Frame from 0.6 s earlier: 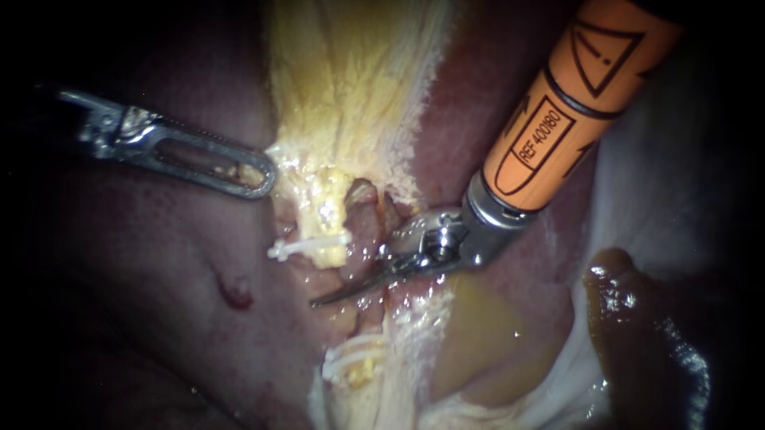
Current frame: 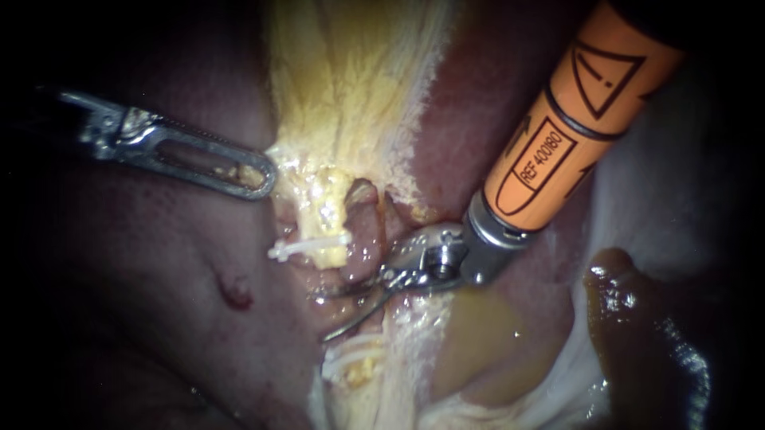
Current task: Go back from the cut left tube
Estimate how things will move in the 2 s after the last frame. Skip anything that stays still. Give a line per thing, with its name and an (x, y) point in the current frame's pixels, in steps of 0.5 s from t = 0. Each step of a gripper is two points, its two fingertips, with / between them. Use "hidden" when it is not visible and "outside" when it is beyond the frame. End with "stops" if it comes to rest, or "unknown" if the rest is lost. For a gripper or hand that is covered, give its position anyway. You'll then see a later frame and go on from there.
yellow gallbladder with clipped duct: (348, 105) (348, 105) (349, 105) (358, 106) (371, 109)
left gripper: (275, 173)/(271, 182) (275, 173)/(271, 182) (275, 173)/(272, 182) (293, 176)/(290, 185) (338, 183)/(333, 192)
right gripper: (308, 295)/(324, 339) (361, 278)/(373, 338) (454, 225)/(458, 295) (484, 212)/(494, 281) (485, 213)/(494, 282)

